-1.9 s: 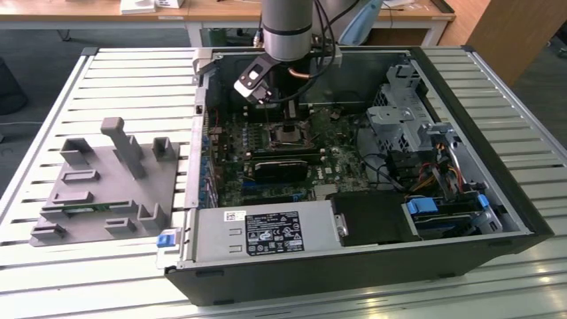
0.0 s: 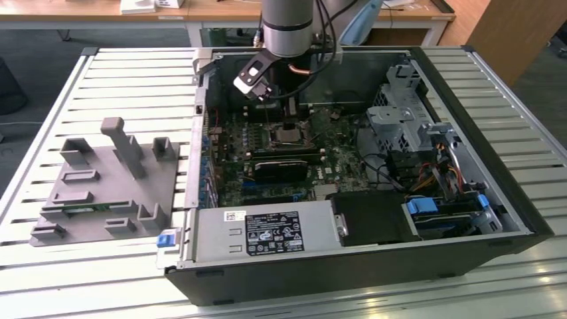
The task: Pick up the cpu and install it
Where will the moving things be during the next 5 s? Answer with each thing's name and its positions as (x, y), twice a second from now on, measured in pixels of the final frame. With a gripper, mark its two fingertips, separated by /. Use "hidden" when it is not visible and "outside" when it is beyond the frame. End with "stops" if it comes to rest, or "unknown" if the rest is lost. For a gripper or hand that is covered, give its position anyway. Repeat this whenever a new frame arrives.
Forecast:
gripper: (289, 133)/(289, 132) (289, 132)/(289, 131) (289, 130)/(289, 130) (289, 129)/(289, 129) (289, 125)/(289, 125) (290, 122)/(290, 122) (290, 123)/(290, 123) (290, 125)/(290, 124) (290, 123)/(290, 123) stops

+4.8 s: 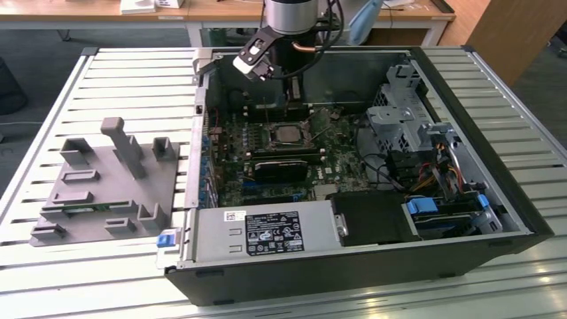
gripper: (292, 120)/(292, 120) (296, 120)/(296, 120) (297, 118)/(297, 118) (298, 117)/(297, 116) (301, 116)/(301, 116) (307, 116)/(307, 116) (312, 116)/(312, 116) (316, 116)/(316, 116) (320, 116)/(320, 116) stops

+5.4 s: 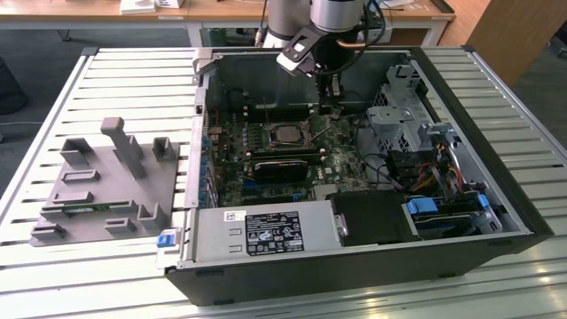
gripper: (324, 118)/(323, 117) (324, 118)/(324, 117) (325, 118)/(325, 117) (327, 117)/(327, 117) (330, 117)/(330, 116) (332, 116)/(332, 116) (333, 116)/(333, 116) (335, 116)/(335, 116) (336, 116)/(336, 116) (338, 119)/(338, 119) (337, 122)/(337, 122)

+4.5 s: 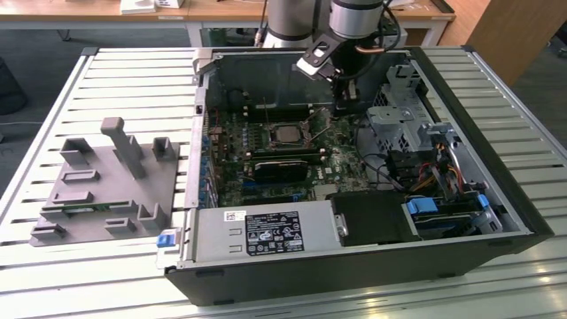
metal CPU socket retention frame: (316, 124) (316, 124) (316, 124) (316, 124) (314, 124) (312, 123) (311, 122) (308, 122) (307, 121) stops
gripper: (338, 119)/(338, 119) (337, 122)/(337, 122) (336, 122)/(336, 122) (333, 123)/(333, 122) (330, 123)/(330, 122) (327, 123)/(327, 123) (323, 123)/(323, 123) (319, 123)/(319, 123) (315, 123)/(315, 123) stops

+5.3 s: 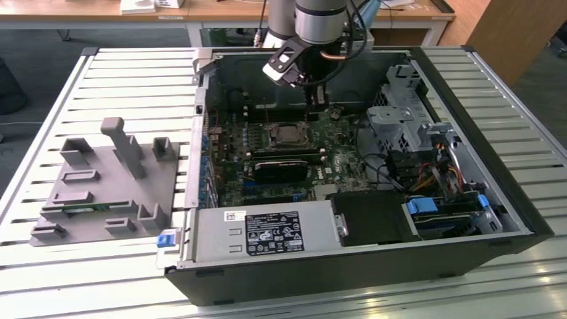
gripper: (311, 124)/(311, 124) (310, 125)/(310, 125) (307, 125)/(307, 125) (306, 126)/(305, 126) (303, 126)/(303, 126) (297, 127)/(297, 127) stops

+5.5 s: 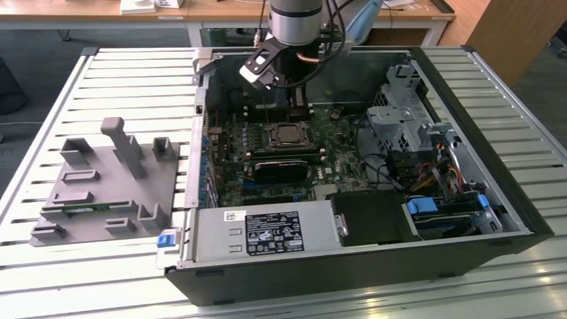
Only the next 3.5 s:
gripper: (294, 125)/(294, 125) (294, 123)/(294, 123) (294, 121)/(294, 121) (295, 118)/(294, 118) (295, 114)/(295, 114) stops

